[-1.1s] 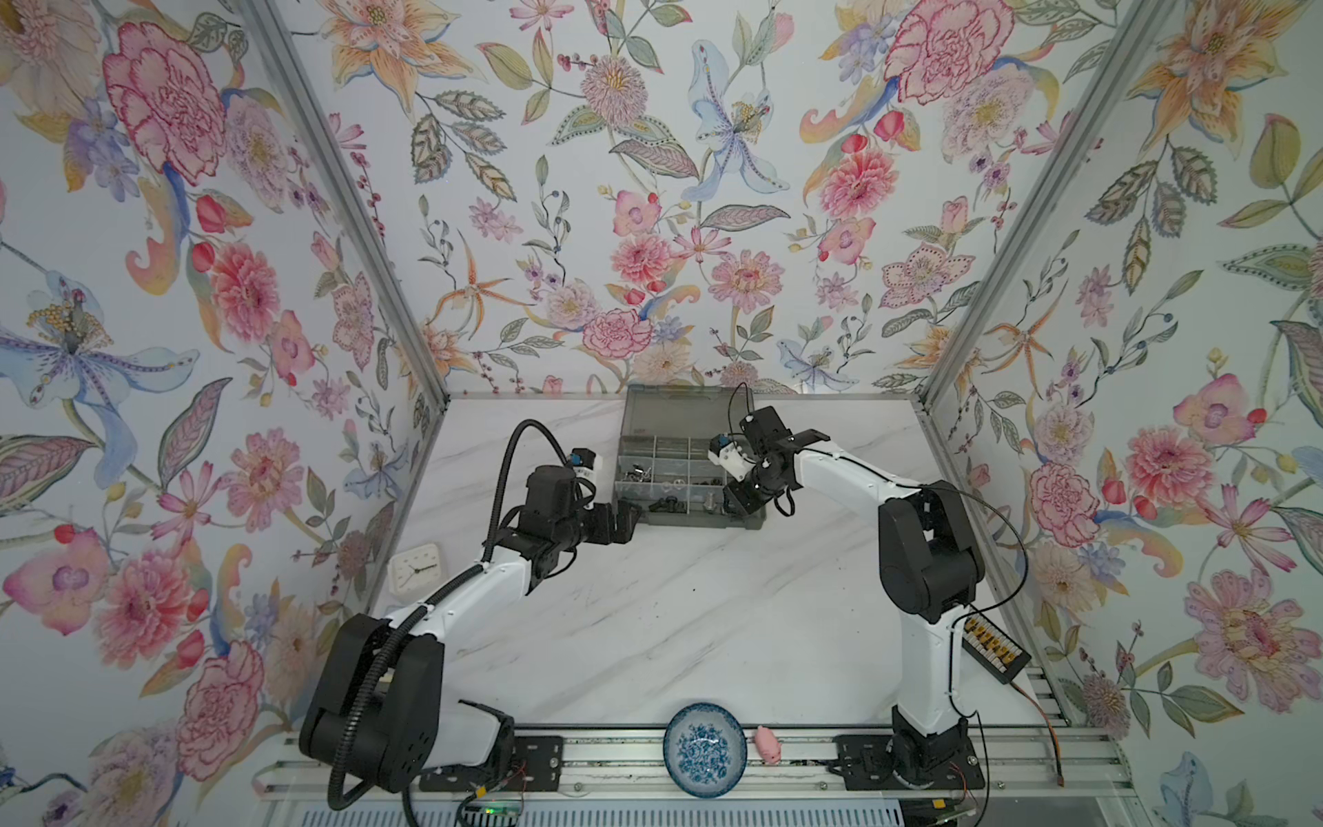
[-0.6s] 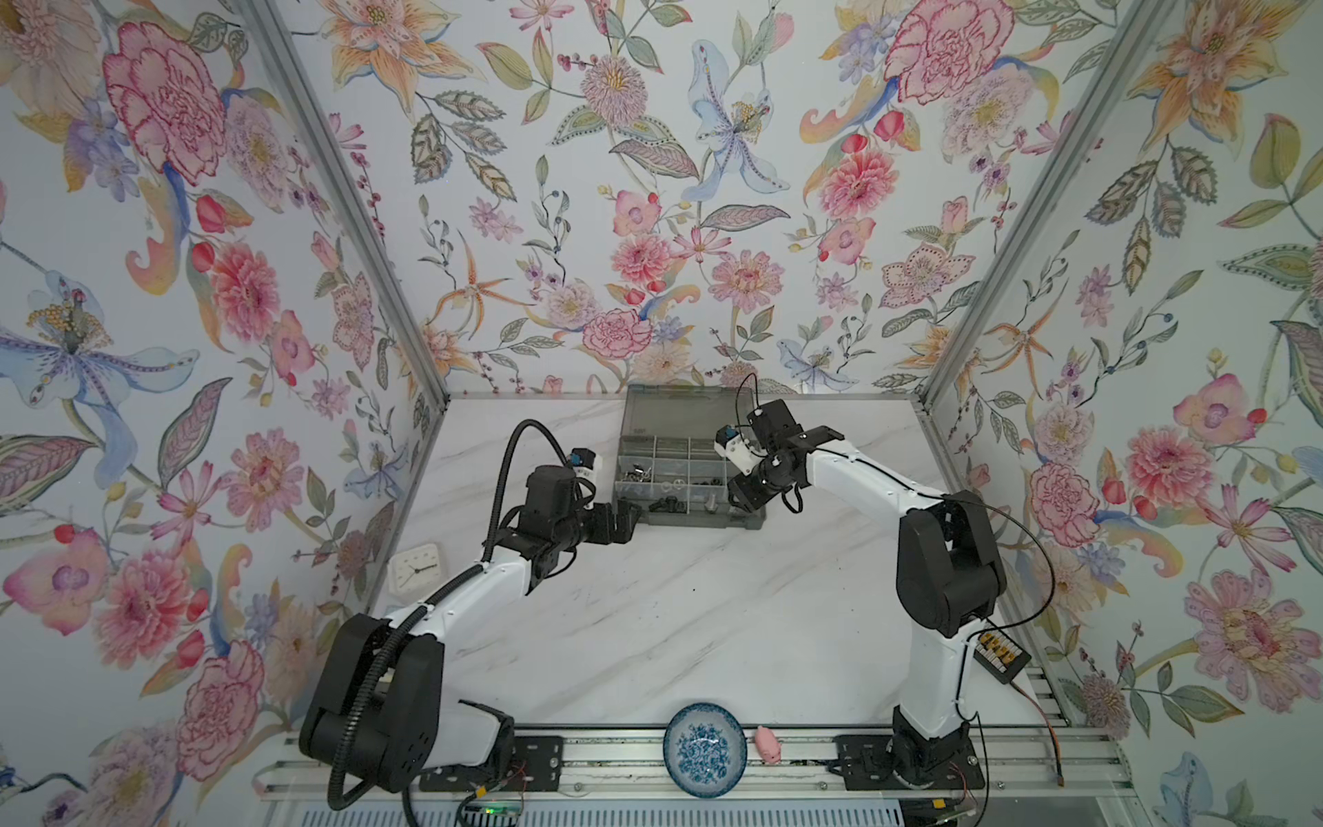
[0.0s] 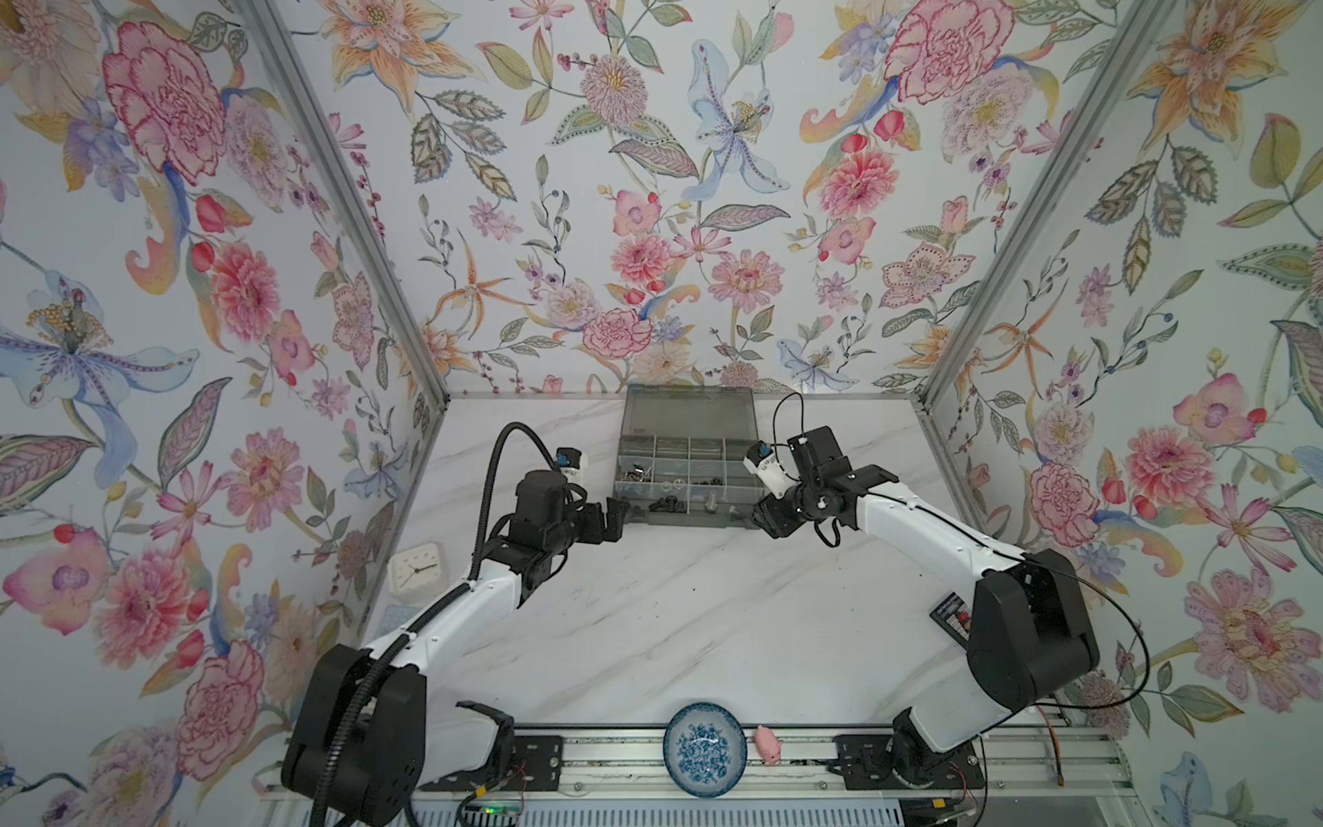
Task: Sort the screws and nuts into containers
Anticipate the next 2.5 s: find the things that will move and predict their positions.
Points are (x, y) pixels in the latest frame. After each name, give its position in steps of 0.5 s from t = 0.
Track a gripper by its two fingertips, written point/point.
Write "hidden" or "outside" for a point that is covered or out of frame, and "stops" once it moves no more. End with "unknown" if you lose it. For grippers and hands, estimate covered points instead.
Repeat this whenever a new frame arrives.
robot's left gripper: (578, 501)/(625, 505) (538, 485)/(592, 487) (525, 482)/(581, 485) (509, 477)/(565, 481) (497, 486)/(552, 489) (475, 501)/(530, 498)
robot's right gripper: (753, 519)/(774, 503) (817, 511)/(846, 502) (843, 519)/(876, 516) (842, 511)/(877, 510) (841, 511)/(885, 510) (841, 507)/(891, 507)

